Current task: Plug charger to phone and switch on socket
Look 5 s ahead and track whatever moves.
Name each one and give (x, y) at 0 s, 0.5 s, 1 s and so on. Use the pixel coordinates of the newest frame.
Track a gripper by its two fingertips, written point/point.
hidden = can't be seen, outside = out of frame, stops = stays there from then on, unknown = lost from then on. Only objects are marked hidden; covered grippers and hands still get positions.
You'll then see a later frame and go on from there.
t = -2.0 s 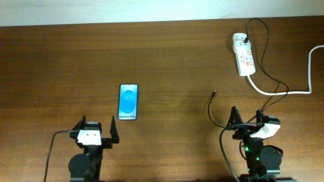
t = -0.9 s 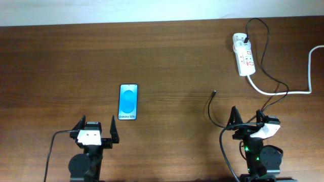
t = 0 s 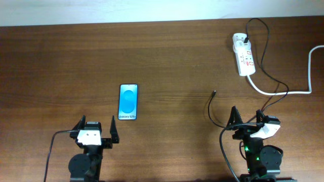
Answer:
robot's left gripper: (85, 116)/(113, 116) (85, 116)/(113, 116) (85, 116)/(113, 116) (85, 118)/(115, 121) (82, 101)/(112, 103) (88, 81)/(117, 82) (103, 92)/(127, 89) (112, 101)/(135, 100) (117, 104)/(140, 104) (119, 106)/(141, 105) (119, 101)/(141, 101)

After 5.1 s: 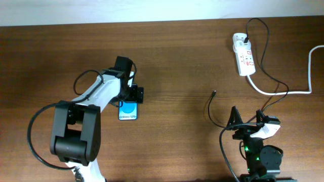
blue-screen smartphone: (128, 102) (128, 102) (128, 102) (126, 102) (126, 102) (126, 102) (126, 103) (125, 102) (124, 100) (122, 96) (119, 90)
robot's left gripper: (118, 100)/(140, 100) (116, 102)/(138, 102) (117, 103)/(139, 102) (116, 105)/(138, 103) (117, 105)/(136, 104) (115, 105)/(138, 104) (116, 105)/(137, 105) (118, 105)/(135, 105) (116, 109)/(134, 110) (113, 98)/(132, 99) (109, 91)/(130, 92)

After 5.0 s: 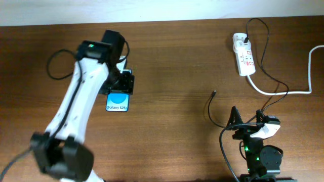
blue-screen smartphone: (119, 90) (115, 88) (116, 91) (117, 91) (123, 89) (125, 83) (126, 81) (126, 80) (128, 78) stops
robot's left gripper: (109, 91)/(130, 92) (99, 92)/(123, 93) (106, 96)/(129, 92) (108, 99)/(128, 88) (116, 98)/(135, 86) (119, 91)/(135, 76) (121, 90)/(137, 75) (122, 87)/(138, 72) (125, 86)/(138, 69) stops
robot's right gripper: (234, 107)/(257, 111) (234, 107)/(257, 111) (234, 107)/(257, 111) (234, 107)/(257, 111) (223, 111)/(243, 109) (207, 128)/(208, 125) (205, 122)/(208, 118) (184, 97)/(190, 94) (148, 89)/(160, 83) (140, 77)/(149, 77) (138, 80)/(143, 80)

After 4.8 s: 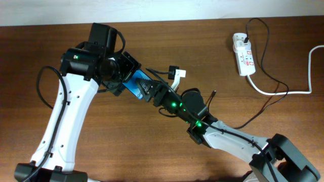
blue-screen smartphone: (129, 77) (129, 77) (131, 78) (133, 79) (141, 79) (150, 79) (148, 87) (145, 99) stops
robot's left gripper: (125, 85)/(139, 68) (125, 85)/(138, 68) (125, 86)/(138, 68) (129, 87)/(142, 69) (128, 88)/(142, 71) (125, 90)/(143, 69) (81, 106)/(106, 85) (82, 141)/(99, 114) (125, 126)/(131, 99) (131, 111)/(134, 86) (136, 103)/(137, 85)
robot's right gripper: (136, 80)/(144, 80) (136, 81)/(142, 81) (135, 79)/(140, 80) (134, 82)/(137, 82) (135, 83)/(136, 83) (141, 79)/(141, 79) (151, 92)/(151, 92) (149, 100)/(149, 100) stops

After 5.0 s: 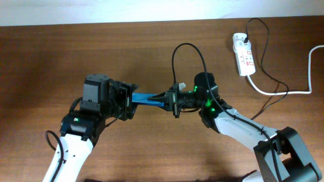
blue-screen smartphone: (146, 100) (146, 98) (146, 95) (136, 92) (124, 102) (130, 109) (131, 111) (131, 113) (130, 101) (130, 89) (134, 83)
black charger cable plug: hidden hidden hidden hidden hidden hidden hidden hidden (193, 113) (181, 119) (168, 114)
robot's left gripper: (136, 103)/(137, 85) (143, 98)/(144, 92) (144, 94)/(144, 91) (136, 91)/(136, 89) (121, 104)/(122, 103) (131, 106)/(132, 106) (132, 106)/(132, 106) (132, 108)/(133, 108) (131, 92)/(131, 91) (130, 85)/(131, 84) (140, 78)/(140, 77)
robot's right gripper: (149, 100)/(149, 101) (149, 99)/(149, 99) (149, 96)/(150, 98) (149, 90)/(152, 111) (152, 107)/(164, 113) (189, 87)/(207, 95) (207, 98)/(220, 106) (207, 97)/(208, 98) (195, 111)/(196, 111) (182, 129)/(182, 129) (171, 123)/(171, 123)

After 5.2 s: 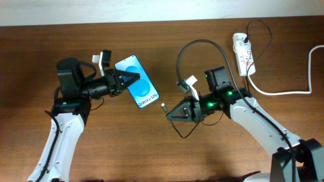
black charger cable plug: (165, 108) (154, 113) (154, 111) (152, 110) (150, 111) (149, 110) (149, 109) (149, 110) (149, 110) (150, 108) (146, 108)
robot's right gripper: (167, 117)/(167, 117) (155, 124)/(155, 124) (158, 121)/(158, 120) (156, 120)/(156, 120) (153, 120)/(153, 120) (153, 119)/(153, 119) (153, 119)/(153, 119) (153, 119)/(153, 118) (153, 119)/(153, 119) (155, 115)/(155, 114) (146, 117)/(146, 117)

